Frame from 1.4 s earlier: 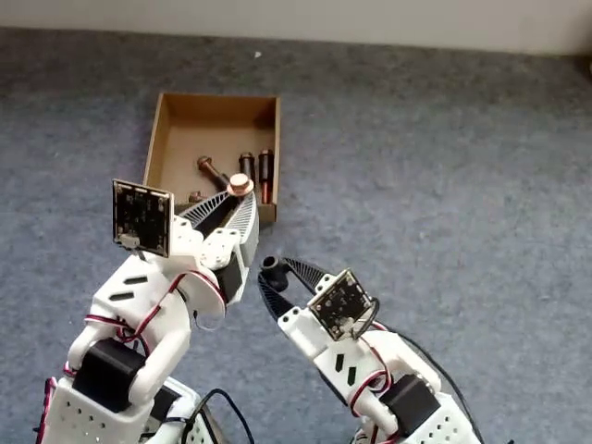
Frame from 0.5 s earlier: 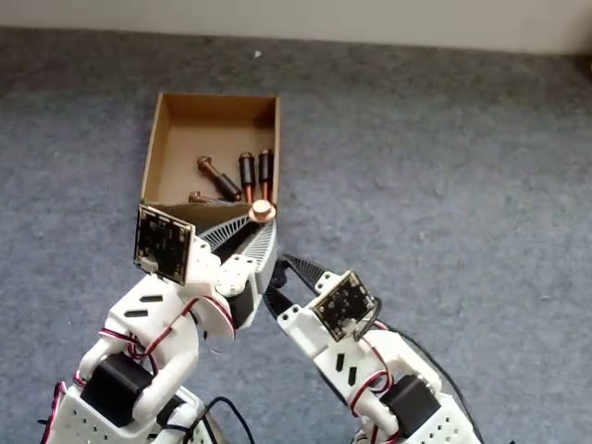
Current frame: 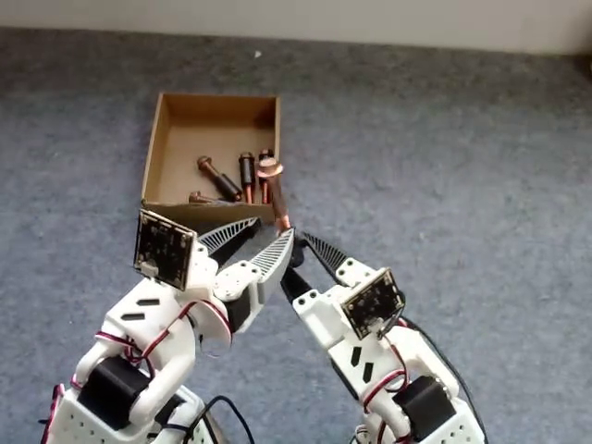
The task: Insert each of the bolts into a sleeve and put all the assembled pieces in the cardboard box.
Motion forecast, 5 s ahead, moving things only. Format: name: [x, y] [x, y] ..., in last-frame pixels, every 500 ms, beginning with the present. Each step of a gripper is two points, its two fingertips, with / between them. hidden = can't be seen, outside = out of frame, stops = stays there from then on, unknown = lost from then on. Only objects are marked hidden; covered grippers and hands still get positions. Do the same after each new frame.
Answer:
copper bolt: [277, 197] [274, 189] [271, 181] [269, 174] [263, 179] [230, 208] [224, 215] [226, 215] [221, 218] stops
black sleeve: [291, 249] [294, 241] [296, 234] [298, 227] [295, 231] [269, 255] [258, 265] [259, 265] [260, 265] [262, 262] [263, 257]
left gripper: [260, 218]/[294, 228] [243, 218]/[279, 229] [226, 217]/[263, 230] [204, 215]/[243, 227] [168, 201]/[206, 203] [146, 173]/[176, 170] [167, 180]/[193, 182] [188, 190]/[214, 195] [188, 184]/[216, 189] [191, 189]/[219, 196] [196, 200]/[222, 212]
right gripper: [280, 243]/[302, 231] [279, 236]/[304, 223] [278, 229]/[306, 215] [278, 223]/[308, 208] [276, 227]/[306, 210] [249, 253]/[278, 234] [239, 263]/[266, 244] [239, 263]/[267, 244] [240, 263]/[269, 244] [241, 260]/[270, 241] [242, 255]/[272, 237]

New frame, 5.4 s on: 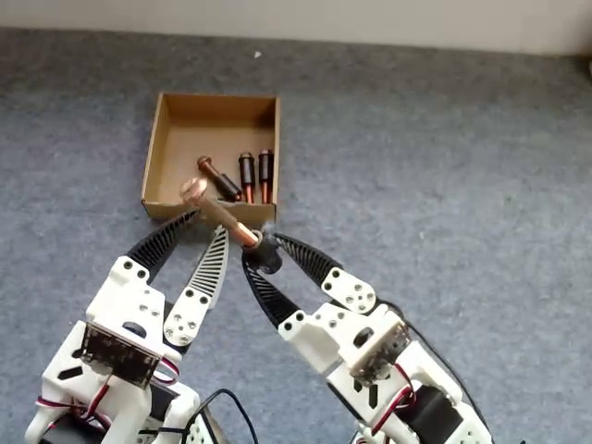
copper bolt: [220, 214] [232, 207] [217, 225] [228, 250] [245, 268] [258, 259] hidden hidden hidden hidden [230, 175]
black sleeve: [264, 253] [274, 249] [263, 266] [251, 272] [251, 270] [258, 258] hidden hidden hidden hidden [228, 167]
left gripper: [201, 209]/[225, 224] [178, 190]/[203, 199] [169, 176]/[183, 179] [194, 184]/[205, 184] [173, 191]/[183, 191] [162, 237]/[174, 237] [160, 250]/[173, 250] [159, 252]/[172, 252] [161, 254]/[173, 253] [163, 254]/[176, 253] [166, 254]/[178, 253]
right gripper: [243, 251]/[273, 233] [254, 248]/[284, 228] [241, 266]/[272, 243] [231, 273]/[259, 250] [229, 274]/[258, 250] [238, 257]/[264, 239] [230, 219]/[252, 205] [217, 176]/[235, 165] [238, 173]/[253, 165] [282, 196]/[294, 190] [326, 218]/[335, 215]

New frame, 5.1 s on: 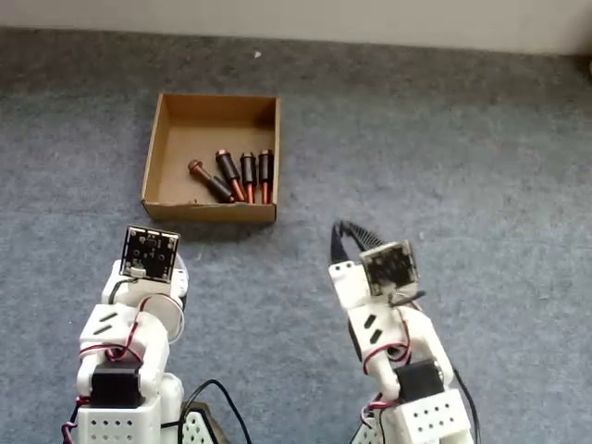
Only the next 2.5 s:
left gripper: [166, 254]/[179, 253] [183, 263]/[195, 263] [188, 273]/[200, 273] [189, 297]/[201, 299] [188, 313]/[200, 315] [188, 313]/[200, 315]
right gripper: [335, 223]/[343, 220] [351, 237]/[359, 234] [358, 285]/[367, 282] [360, 310]/[369, 307] stops

